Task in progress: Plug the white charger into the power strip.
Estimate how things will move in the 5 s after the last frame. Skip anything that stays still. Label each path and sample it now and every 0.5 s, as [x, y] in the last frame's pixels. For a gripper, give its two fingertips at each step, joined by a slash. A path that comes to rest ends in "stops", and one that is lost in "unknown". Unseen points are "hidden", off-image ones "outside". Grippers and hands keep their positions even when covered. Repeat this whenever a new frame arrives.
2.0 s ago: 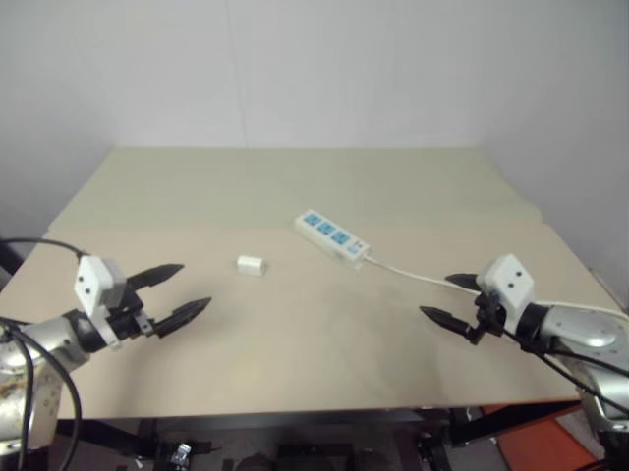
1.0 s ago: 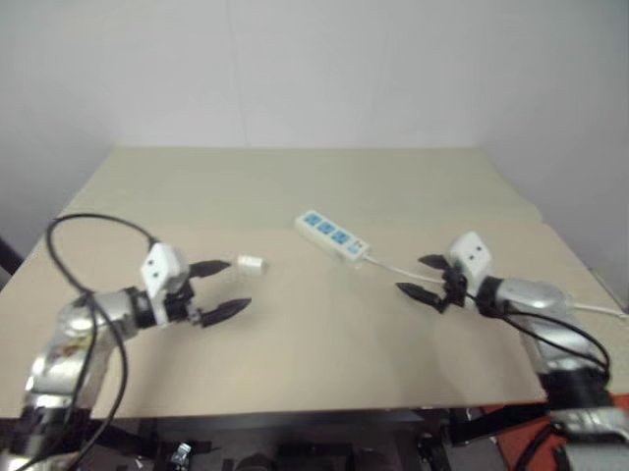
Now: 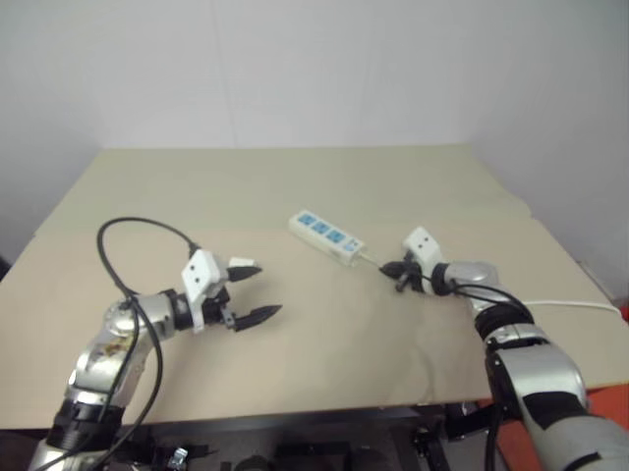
white power strip with blue sockets: [326, 238] [338, 270] [344, 281] [344, 281] [344, 281] [341, 280] [325, 303] [314, 308] stops
left gripper: [262, 270]/[283, 305] [255, 266]/[275, 303] [258, 268]/[277, 305] [262, 272]/[281, 309] [265, 273]/[282, 311] [264, 272]/[282, 310] [272, 242]/[286, 281] [276, 218]/[282, 248] [259, 237]/[262, 265] [254, 249]/[257, 278] [254, 256]/[257, 285]
right gripper: [383, 266]/[378, 269] [399, 304]/[396, 310] [407, 293]/[396, 318] [400, 282]/[376, 304] [381, 292]/[359, 315] [375, 288]/[353, 308] [365, 302]/[348, 330] [355, 300]/[344, 333] stops

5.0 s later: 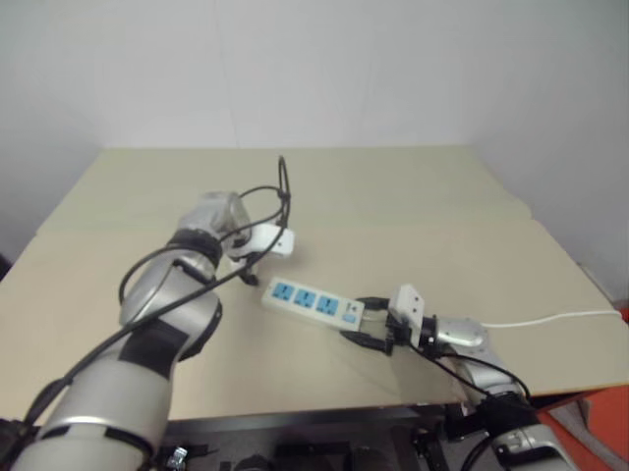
white charger: [242, 267] [243, 267] [259, 238] [286, 230] [316, 298] [326, 299] [331, 301] [333, 301] [333, 301] [328, 304] [326, 304]
left gripper: [254, 256]/[257, 285] [255, 263]/[258, 275] [273, 229]/[273, 241] [297, 202]/[296, 214] [328, 274]/[328, 287] [339, 276]/[339, 288] [344, 280]/[344, 291] [347, 280]/[347, 291] [347, 280]/[347, 291] [342, 286]/[342, 298] [338, 286]/[337, 299]

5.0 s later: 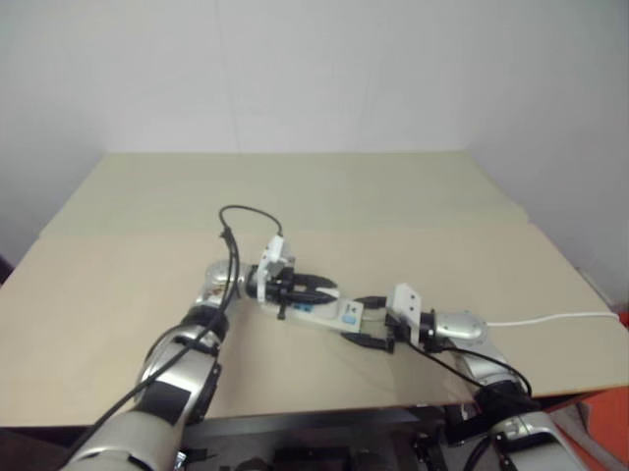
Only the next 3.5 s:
left gripper: [338, 286]/[337, 299] [341, 290]/[339, 304] [339, 292]/[337, 309] [330, 283]/[328, 309] [322, 256]/[321, 291] [276, 191]/[282, 225] [212, 201]/[221, 239] [191, 222]/[198, 262]
right gripper: [351, 300]/[340, 334] [353, 301]/[342, 335] [354, 303]/[343, 337] [352, 305]/[341, 340] [350, 306]/[340, 341] [351, 308]/[339, 347] [404, 299]/[399, 343] [424, 305]/[421, 350]

